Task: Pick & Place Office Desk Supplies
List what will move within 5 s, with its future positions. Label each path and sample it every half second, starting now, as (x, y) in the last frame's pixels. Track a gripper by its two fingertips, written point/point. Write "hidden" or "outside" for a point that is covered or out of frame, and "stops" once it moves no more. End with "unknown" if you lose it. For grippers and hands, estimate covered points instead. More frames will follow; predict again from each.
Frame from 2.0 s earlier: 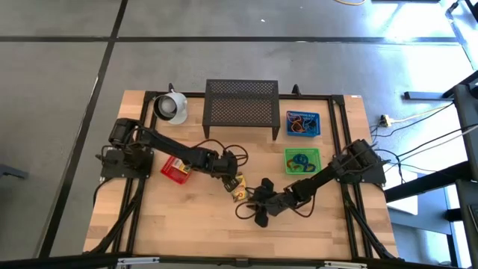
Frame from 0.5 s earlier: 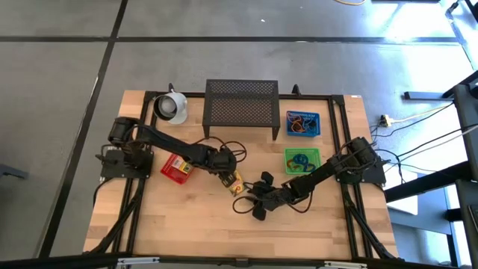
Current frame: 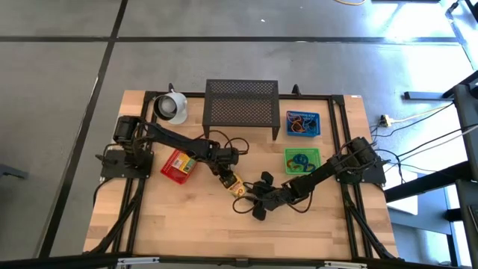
small yellow box: (235, 185) (235, 186) (232, 185) (196, 167) (177, 157) (184, 161) hidden hidden (188, 161) stops
robot's left gripper: (226, 177)/(230, 182) (225, 181)/(226, 182) (225, 179)/(225, 179) (197, 163)/(197, 163) (173, 152)/(173, 152) (176, 157)/(176, 157) (175, 161)/(175, 161) (177, 160)/(177, 160) (181, 162)/(186, 167) (183, 156)/(188, 162) (185, 159)/(188, 167)
robot's right gripper: (246, 197)/(248, 191) (246, 198)/(248, 192) (247, 200)/(249, 194) (249, 200)/(250, 194) (249, 200)/(250, 193) (249, 200)/(250, 193) (249, 200)/(250, 193) (249, 200)/(250, 193) (249, 200)/(250, 194) (261, 188)/(262, 181) (276, 191)/(275, 184)

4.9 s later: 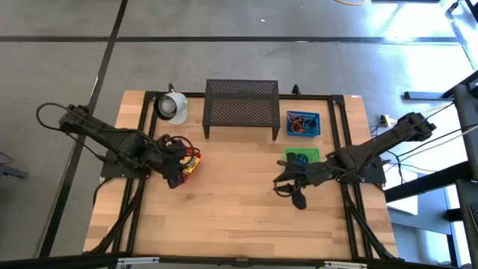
robot's left gripper: (184, 159)/(187, 167) (184, 143)/(189, 150) (177, 133)/(181, 139) (179, 140)/(179, 147) (188, 150)/(187, 157) (191, 148)/(192, 154) (191, 144)/(193, 150) stops
robot's right gripper: (273, 189)/(272, 182) (287, 178)/(287, 170) (298, 166)/(297, 160) (304, 155)/(303, 150) (300, 156)/(299, 151) (299, 152)/(299, 147) stops

